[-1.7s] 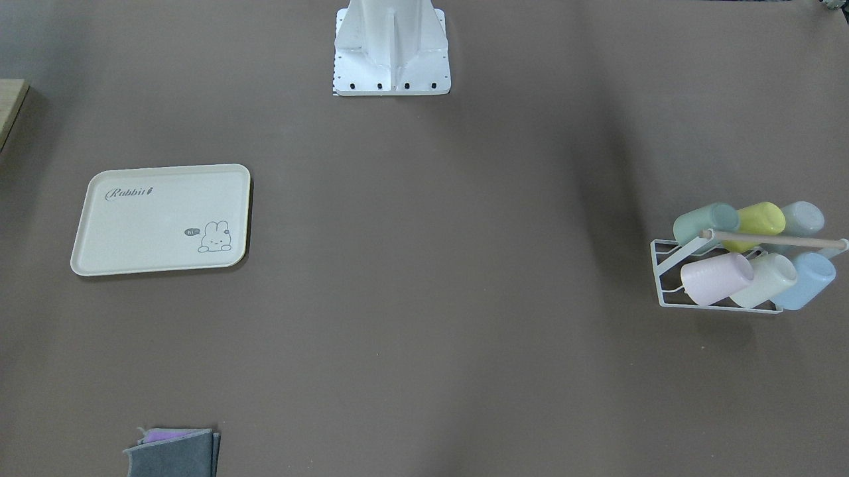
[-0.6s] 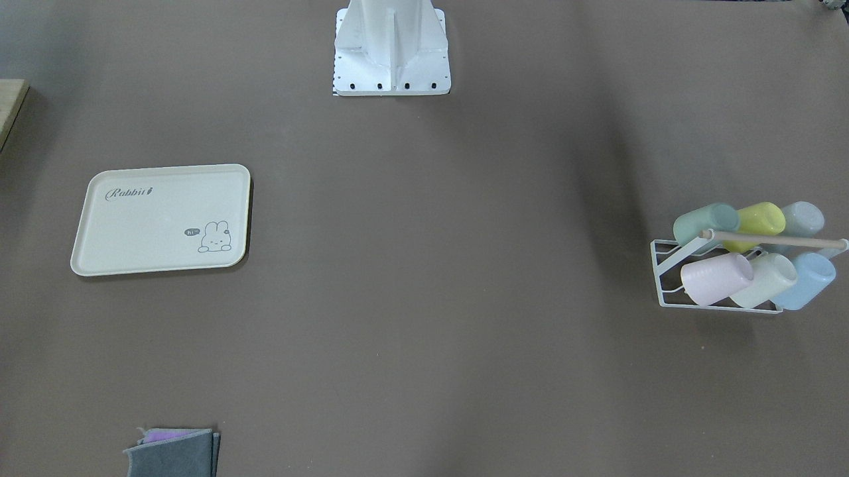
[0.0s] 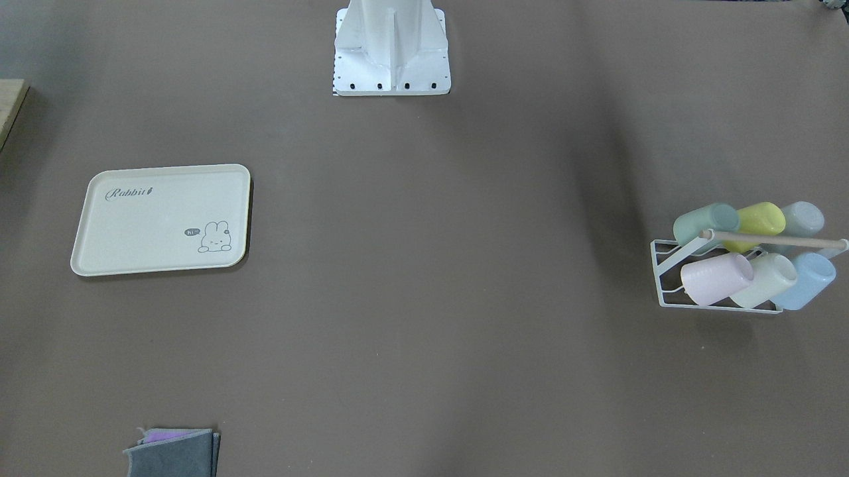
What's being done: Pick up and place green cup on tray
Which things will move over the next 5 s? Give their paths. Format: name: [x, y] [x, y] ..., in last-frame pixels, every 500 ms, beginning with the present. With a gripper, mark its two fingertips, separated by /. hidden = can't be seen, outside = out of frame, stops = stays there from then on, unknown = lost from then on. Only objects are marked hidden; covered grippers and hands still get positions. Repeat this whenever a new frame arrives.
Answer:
robot's left gripper: outside outside outside outside/[813, 132] [804, 174]/[742, 157] [741, 186]/[686, 165] [679, 176]/[639, 155] [674, 168]/[647, 149] [673, 169]/[667, 151] [660, 166]/[677, 151] [665, 172]/[689, 155]
robot's right gripper: outside outside outside outside [28, 221]/outside [100, 236]/[61, 240] [115, 228]/[82, 235] [106, 222]/[79, 228] [101, 222]/[82, 226] [102, 223]/[86, 226] [99, 224]/[92, 225]

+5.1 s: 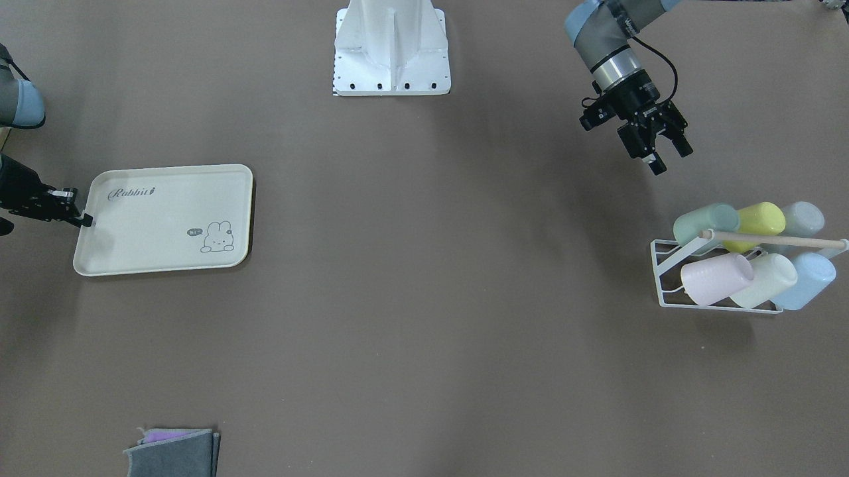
white rabbit tray: [165, 220] [167, 220] [169, 220] [171, 220] [211, 226] [253, 232] [331, 231] [382, 234] [390, 242] [399, 249] [404, 254]
robot's left gripper: [664, 172]/[688, 156] [664, 177]/[689, 159] [666, 179]/[693, 161] [669, 185]/[699, 168] [675, 190]/[705, 172] [677, 194]/[708, 176] [676, 199]/[708, 183] [686, 207]/[717, 191] [688, 217]/[719, 202] [693, 223]/[723, 208] [699, 230]/[728, 213]
robot's right gripper: [99, 224]/[93, 225] [99, 224]/[94, 225] [102, 224]/[97, 225] [103, 222]/[101, 222] [116, 221]/[115, 222] [178, 231]/[176, 232] [266, 228]/[263, 229] [311, 236]/[309, 237] [330, 253]/[328, 253] stops

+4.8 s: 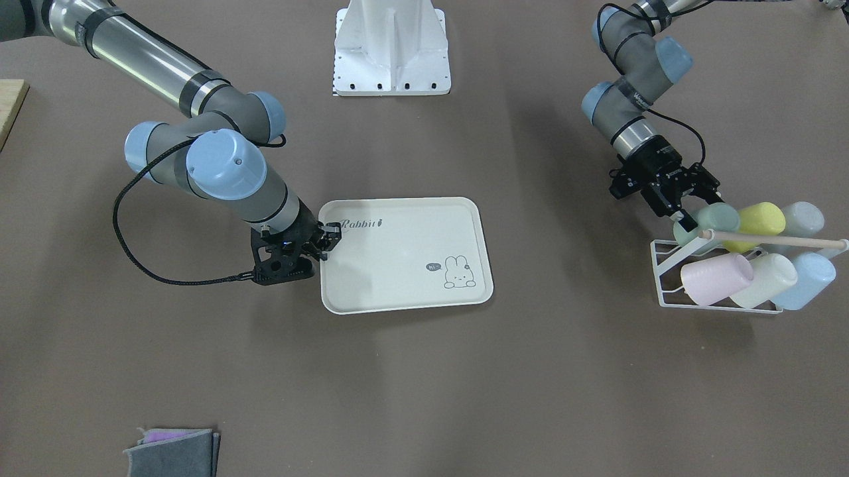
green cup: [707, 225] [709, 225] [711, 225] [712, 225] [703, 226] [707, 227] [713, 227] [716, 224] [714, 216] [713, 208] [716, 201]
robot's left gripper: [696, 228]/[725, 212] [703, 231]/[732, 214] [709, 232]/[732, 219] [708, 234]/[729, 221] [694, 237]/[718, 224] [689, 237]/[714, 224] [701, 238]/[726, 224] [709, 237]/[734, 223] [711, 229]/[736, 214] [701, 219]/[727, 205] [703, 203]/[730, 191]
robot's right gripper: [329, 253]/[326, 253] [330, 250]/[328, 250] [323, 250]/[321, 250] [322, 249]/[320, 249] [322, 249]/[320, 249] [327, 249]/[304, 252] [291, 263]/[245, 265] [244, 273]/[195, 273] [94, 261]/[33, 269] outside outside

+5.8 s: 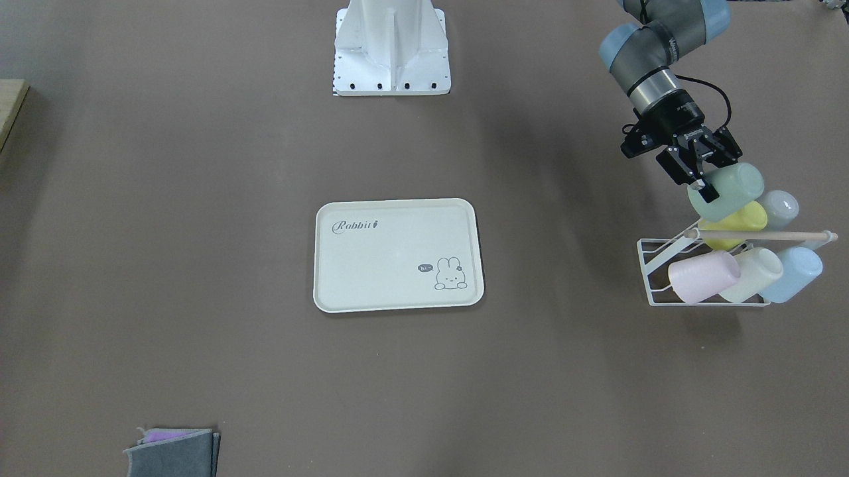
green cup: [726, 191] [718, 185] [711, 179] [700, 172] [674, 158] [649, 145] [606, 143] [558, 146] [507, 154] [451, 176] [394, 199]
robot's left gripper: [717, 199]/[744, 187] [735, 189]/[760, 178] [725, 178]/[745, 175] [696, 174]/[706, 178] [678, 167]/[675, 177] [652, 146]/[640, 159] [631, 139]/[607, 149] [586, 155]/[554, 153] [518, 153]/[487, 148] [452, 166]/[424, 151] [404, 214]/[377, 192]

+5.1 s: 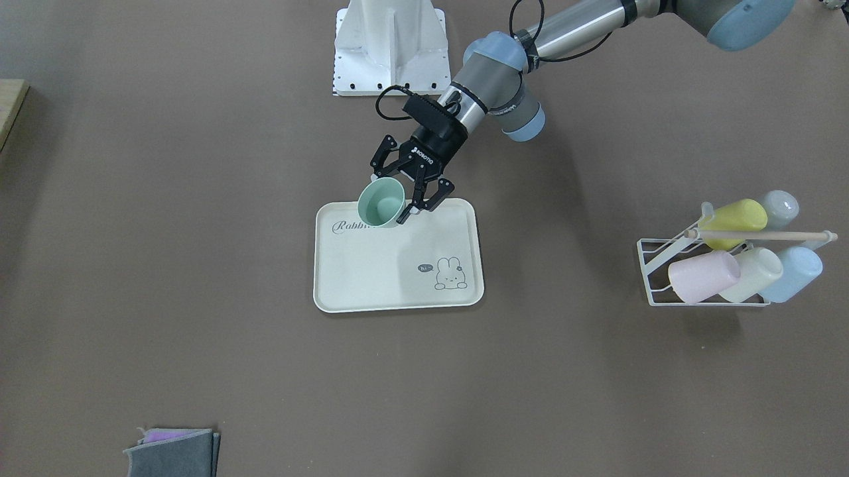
green cup: [383, 203] [387, 218] [391, 233] [396, 243] [402, 240] [408, 237] stops
robot's left gripper: [398, 221]/[371, 199] [381, 238]/[355, 215] [399, 254]/[374, 232] [412, 262]/[387, 241] [413, 260]/[388, 239] [420, 252]/[392, 226] [436, 239]/[403, 208] [440, 199]/[406, 162] [470, 199]/[427, 164] [509, 207]/[459, 175] [592, 217]/[537, 190]

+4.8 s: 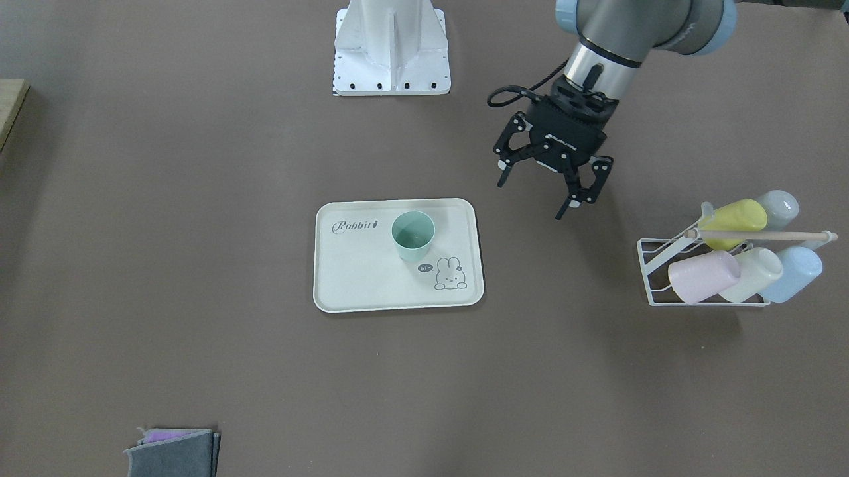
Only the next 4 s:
robot's left gripper: [557, 215]/[505, 186] [673, 228]/[610, 206] [844, 233]/[780, 222] outside/[837, 189] outside outside outside outside outside

